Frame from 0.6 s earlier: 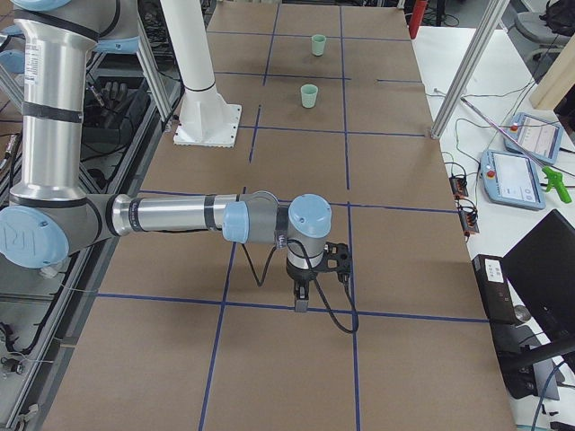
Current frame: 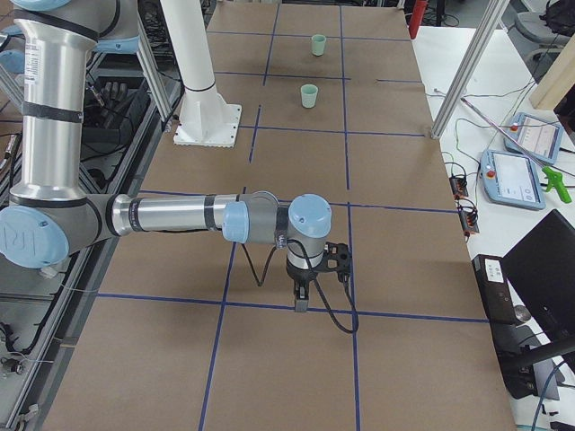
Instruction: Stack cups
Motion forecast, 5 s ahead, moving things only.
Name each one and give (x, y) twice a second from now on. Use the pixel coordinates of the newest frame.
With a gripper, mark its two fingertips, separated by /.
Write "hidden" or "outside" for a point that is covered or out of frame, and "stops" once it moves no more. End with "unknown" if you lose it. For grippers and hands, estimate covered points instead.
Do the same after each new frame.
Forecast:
light green cup: (318, 45) (318, 45) (318, 45) (318, 45) (318, 45) (319, 43) (322, 40) (325, 41) (327, 56) (324, 69) (317, 77)
right gripper: outside outside outside (326, 30)/(325, 27) (322, 37)/(322, 34) (321, 38)/(321, 36) (323, 34)/(323, 32) (324, 35)/(324, 33) (324, 49)/(325, 47) (320, 61)/(322, 60) (315, 66)/(316, 64)

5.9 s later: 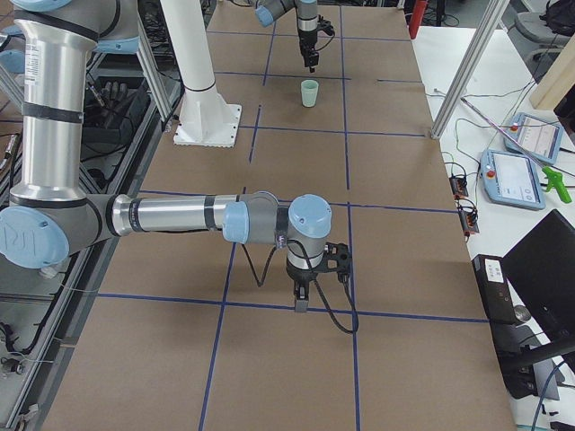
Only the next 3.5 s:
right gripper: (312, 73)/(313, 69) (314, 68)/(314, 65) (315, 62)/(316, 59) (316, 36)/(317, 33) (317, 11)/(318, 8) outside outside outside

